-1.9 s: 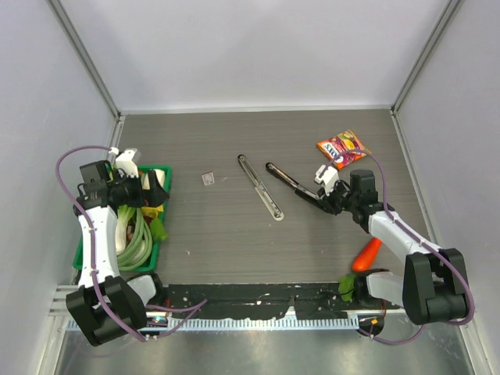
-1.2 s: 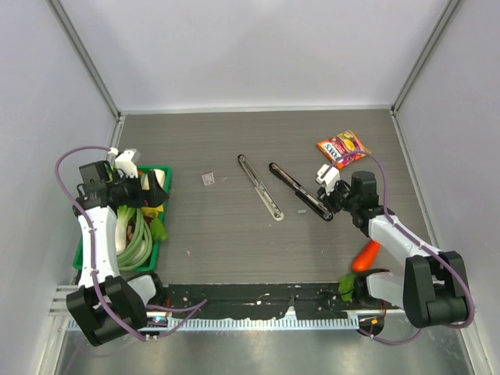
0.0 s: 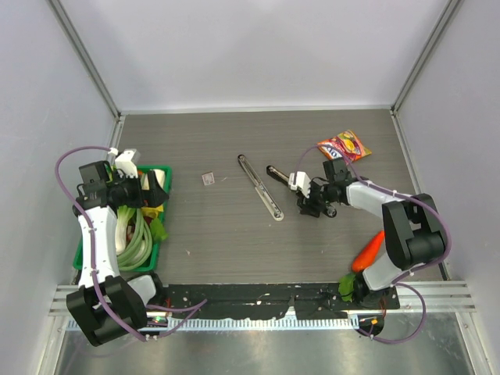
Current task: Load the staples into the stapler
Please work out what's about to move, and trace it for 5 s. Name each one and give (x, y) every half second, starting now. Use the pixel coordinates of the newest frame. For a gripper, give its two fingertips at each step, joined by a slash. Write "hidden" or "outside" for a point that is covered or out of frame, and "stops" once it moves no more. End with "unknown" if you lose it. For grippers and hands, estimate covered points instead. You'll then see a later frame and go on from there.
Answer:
robot's left gripper: (145, 195)/(168, 195) (145, 195)/(167, 196) (144, 194)/(167, 195) (153, 169)/(176, 187) (197, 159)/(215, 181) (199, 167)/(217, 188) (202, 169)/(219, 189) (203, 171)/(220, 190) (203, 172)/(220, 191) stops
robot's right gripper: (301, 212)/(303, 200) (300, 214)/(301, 206) (305, 209)/(305, 205) (301, 192)/(302, 187) (292, 185)/(294, 179) (305, 204)/(308, 199) (307, 202)/(312, 197) (311, 202)/(316, 197) (313, 206)/(317, 202) (313, 207)/(316, 205) (311, 209)/(311, 209)

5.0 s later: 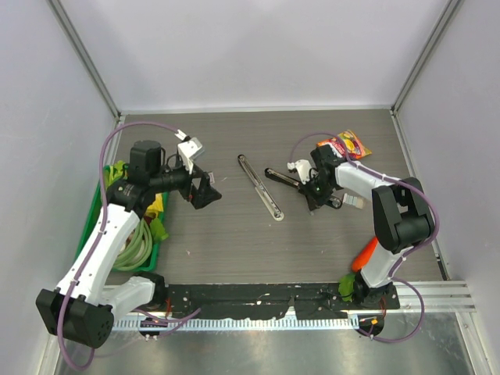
robot's left gripper: (206, 174)/(222, 194) (243, 195)/(248, 224) (244, 195)/(248, 223) (243, 195)/(248, 224) (244, 195)/(248, 224) (256, 186)/(257, 216) (279, 196)/(272, 226) (287, 193)/(281, 221) (289, 196)/(285, 218) (288, 202)/(286, 216) (289, 204)/(288, 211)
robot's right gripper: (311, 209)/(311, 209) (299, 206)/(299, 206) (309, 215)/(315, 208) (306, 216)/(312, 207) (308, 213)/(310, 211) (294, 192)/(295, 190) (288, 198)/(287, 196) (288, 203)/(288, 201) (287, 204)/(287, 202) (288, 206)/(287, 205) (288, 208)/(288, 206)

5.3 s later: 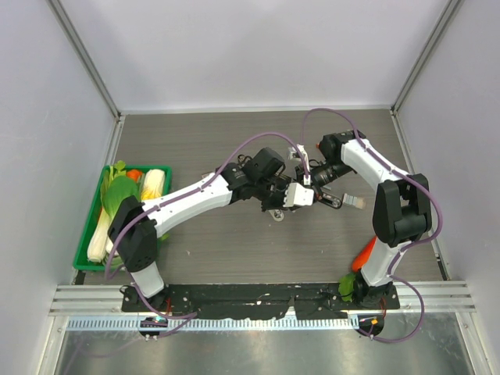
small staple strip: hidden hidden (292, 213) (290, 192) hidden hidden hidden hidden hidden hidden hidden
robot's left gripper: (289, 207)/(289, 210) (289, 207)/(289, 210) (288, 211)/(288, 214) (286, 196)/(287, 198) (291, 204)/(292, 204) (293, 209)/(294, 209) (293, 208)/(295, 208) (294, 207)/(295, 207) (295, 207)/(296, 207) (294, 206)/(297, 206) (276, 175)/(283, 177)
robot's right gripper: (289, 208)/(289, 206) (292, 208)/(290, 204) (305, 203)/(305, 196) (317, 203)/(321, 186) (303, 206)/(304, 187) (299, 208)/(299, 190) (297, 212)/(296, 196) (297, 211)/(296, 198) (297, 205)/(296, 200) stops

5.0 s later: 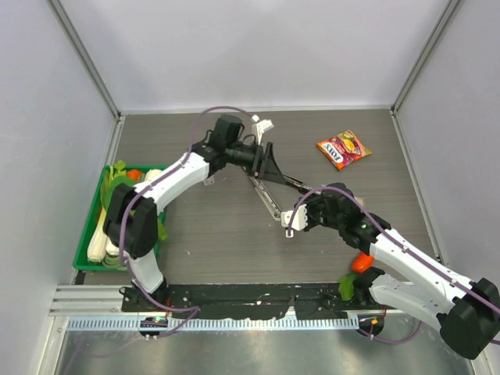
robot's left gripper: (279, 179)/(286, 181) (199, 162)/(213, 166) (177, 190)/(194, 198) (174, 200)/(191, 212) (173, 207)/(190, 219) stops
robot's right gripper: (299, 203)/(299, 199) (336, 196)/(337, 192) (337, 199)/(339, 196) (313, 201)/(314, 197) (329, 196)/(330, 193) (331, 196)/(332, 193) (320, 196)/(321, 193) (296, 197)/(297, 194) (277, 189)/(279, 186) (272, 196)/(274, 193) (270, 200)/(272, 197)

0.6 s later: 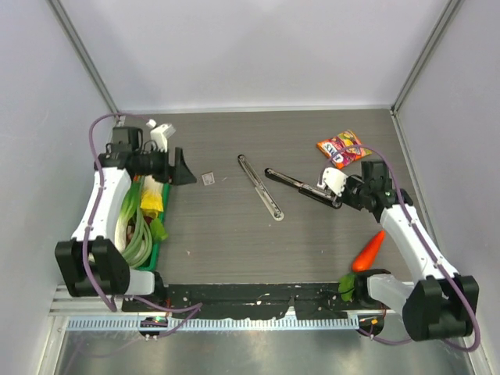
robot's left gripper: (182, 176)/(198, 179) (176, 192)/(193, 202) (173, 205)/(191, 218) stops
robot's right gripper: (343, 197)/(345, 193) (334, 201)/(335, 197) (315, 195)/(316, 191) (331, 198)/(332, 195) (331, 196)/(332, 193) (313, 197)/(314, 194) (288, 196)/(289, 193) (275, 190)/(276, 187) (271, 197)/(273, 194) (270, 201)/(272, 198) (271, 202)/(273, 199)

